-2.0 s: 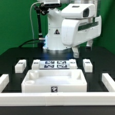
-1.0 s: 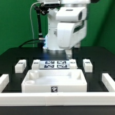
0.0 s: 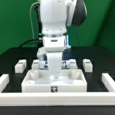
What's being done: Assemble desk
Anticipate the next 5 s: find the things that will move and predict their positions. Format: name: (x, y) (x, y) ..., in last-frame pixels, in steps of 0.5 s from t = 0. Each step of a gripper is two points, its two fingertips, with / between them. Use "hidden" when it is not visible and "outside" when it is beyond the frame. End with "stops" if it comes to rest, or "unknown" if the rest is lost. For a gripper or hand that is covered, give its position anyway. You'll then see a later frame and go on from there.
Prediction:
white square tabletop: (54, 82) (54, 83) (54, 84) (63, 85) (76, 86) (78, 87) stops
gripper: (56, 78)/(56, 71) (56, 75)/(56, 74) (56, 75)/(56, 74) (65, 77)/(65, 76) (76, 78)/(76, 77) (76, 81)/(75, 75) (76, 82)/(75, 74) (77, 77)/(78, 69) (77, 64)/(85, 59) (80, 64)/(93, 60) (84, 63)/(101, 61)

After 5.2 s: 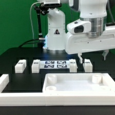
white tagged table leg: (88, 66) (88, 66) (88, 66) (88, 66) (88, 66) (88, 66) (88, 66) (88, 66) (88, 65) (88, 65) (87, 57)
gripper: (84, 61)/(101, 59) (83, 60)/(100, 58) (83, 60)/(100, 58) (84, 62)/(100, 60) (83, 63)/(99, 61) (80, 66)/(96, 65) (80, 67)/(96, 66) (82, 68)/(97, 67) (86, 68)/(93, 67) (86, 68)/(93, 67) (86, 64)/(92, 63)

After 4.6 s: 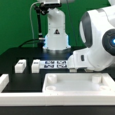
white tagged table leg: (88, 65) (87, 56) (87, 48) (90, 47) (93, 47) (98, 48) (105, 49) (108, 52) (108, 58) (108, 65) (107, 68)
gripper: (86, 68)/(93, 67) (85, 60)/(92, 59) (84, 49)/(92, 48) (87, 42)/(95, 41) (88, 40)/(97, 39) (97, 36)/(107, 34) (99, 36)/(109, 35) (104, 36)/(113, 35) (102, 41)/(112, 41) (105, 50)/(114, 49) (102, 52)/(112, 51)

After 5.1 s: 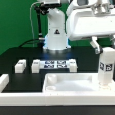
white tagged table leg: (107, 69) (107, 72) (106, 73) (105, 73) stops
gripper: (102, 53)/(111, 52) (103, 57)/(112, 56) (103, 57)/(112, 56) (97, 57)/outside (96, 57)/outside (95, 59)/(114, 56) (97, 62)/outside (101, 62)/(113, 60) (100, 62)/(110, 62) (104, 61)/(112, 62) (104, 60)/(114, 62)

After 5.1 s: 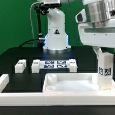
gripper: (102, 60)/outside (99, 61)/outside (97, 64)/outside (101, 63)/(112, 62) (102, 63)/(111, 64) (101, 63)/(111, 64) (93, 65)/(114, 62) (95, 65)/(114, 60) (100, 63)/(109, 61) (100, 62)/(111, 62) (102, 62)/(110, 63)

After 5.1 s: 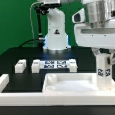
white tagged table leg: (104, 74) (106, 74) (106, 74) (106, 74) (105, 74) (105, 74) (105, 74) (105, 74) (105, 74) (105, 74) (104, 74)
gripper: (102, 62)/(110, 63) (110, 63)/(112, 65) (102, 63)/outside (99, 64)/outside (103, 63)/outside (104, 62)/(112, 63) (106, 62)/(111, 65) (99, 63)/outside (93, 65)/outside (98, 65)/(112, 64) (98, 64)/(108, 64)

